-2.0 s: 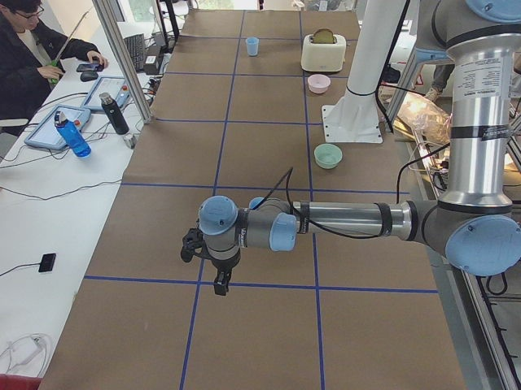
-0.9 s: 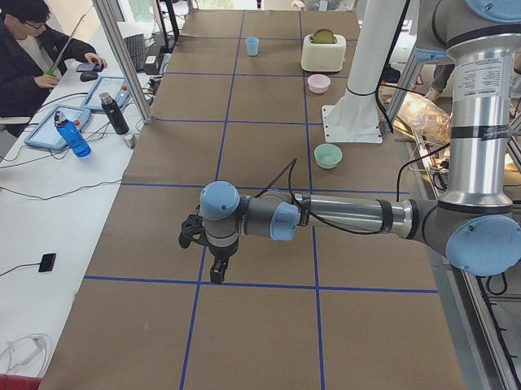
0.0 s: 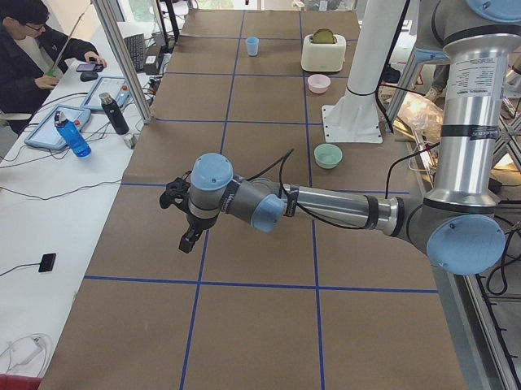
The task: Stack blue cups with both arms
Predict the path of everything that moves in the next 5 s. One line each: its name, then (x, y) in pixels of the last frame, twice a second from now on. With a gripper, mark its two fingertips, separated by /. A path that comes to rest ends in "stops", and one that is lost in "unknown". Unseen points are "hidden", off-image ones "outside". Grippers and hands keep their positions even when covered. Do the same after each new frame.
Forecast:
light blue cup: hidden (259, 210) (259, 210) (259, 210) (259, 210) (256, 193) (254, 174) (249, 139) (246, 109) (249, 112) (252, 114)
robot's left gripper: (189, 248)/(206, 225) (206, 227)/(217, 205) (238, 229)/(246, 208) (251, 229)/(259, 210) (257, 224)/(260, 215) (259, 210)/(259, 209) (250, 180)/(250, 180) (238, 133)/(238, 132) (246, 110)/(246, 110) (252, 112)/(252, 112) (252, 116)/(252, 116)

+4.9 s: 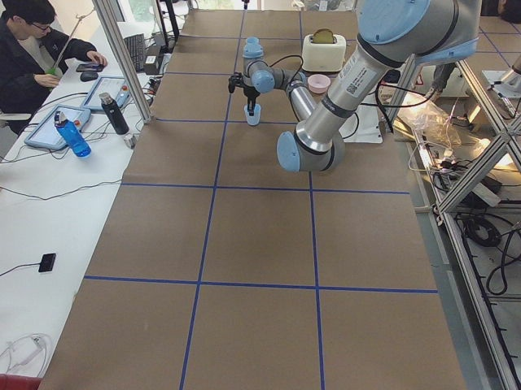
robot's left gripper: (252, 116)/(252, 116) (252, 117)/(252, 116) (239, 119)/(242, 107) (208, 147)/(217, 131) (174, 220)/(190, 199) (191, 290)/(206, 261) (203, 308)/(217, 279) (208, 313)/(222, 284) (208, 314)/(223, 284) (211, 316)/(226, 287) (221, 317)/(231, 286)
robot's right gripper: (246, 13)/(244, 6) (246, 13)/(244, 5) (245, 12)/(243, 5) (242, 13)/(238, 7) (246, 18)/(241, 12) (251, 26)/(246, 19) (249, 39)/(245, 32) (250, 44)/(245, 38) (250, 44)/(249, 43) (249, 43)/(248, 43) (239, 40)/(239, 40)

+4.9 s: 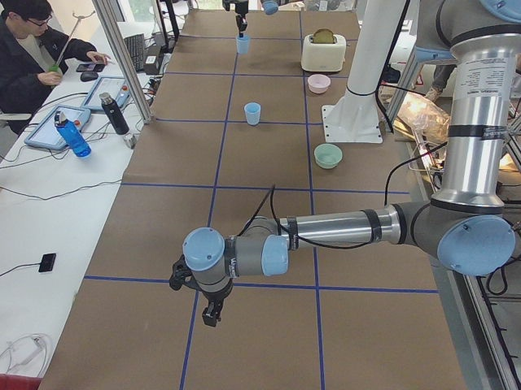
light blue cup: (243, 44) (246, 61) (249, 79) (251, 93) (254, 101) (254, 106) (254, 108) stops
robot's left gripper: (217, 318)/(229, 287) (228, 311)/(236, 280) (230, 309)/(237, 278) (230, 309)/(237, 278) (231, 310)/(238, 279) (230, 310)/(237, 279) (231, 309)/(238, 278) (231, 304)/(236, 273) (228, 298)/(235, 268) (239, 300)/(246, 271) (246, 297)/(253, 268)
robot's right gripper: (242, 41)/(242, 41) (236, 48)/(236, 47) (246, 71)/(246, 71) (253, 90)/(253, 89) (254, 95)/(254, 95) (255, 102)/(255, 100) (249, 101)/(250, 93) (225, 72)/(226, 63) (216, 32)/(214, 24) (236, 16)/(233, 8) (251, 10)/(250, 3)

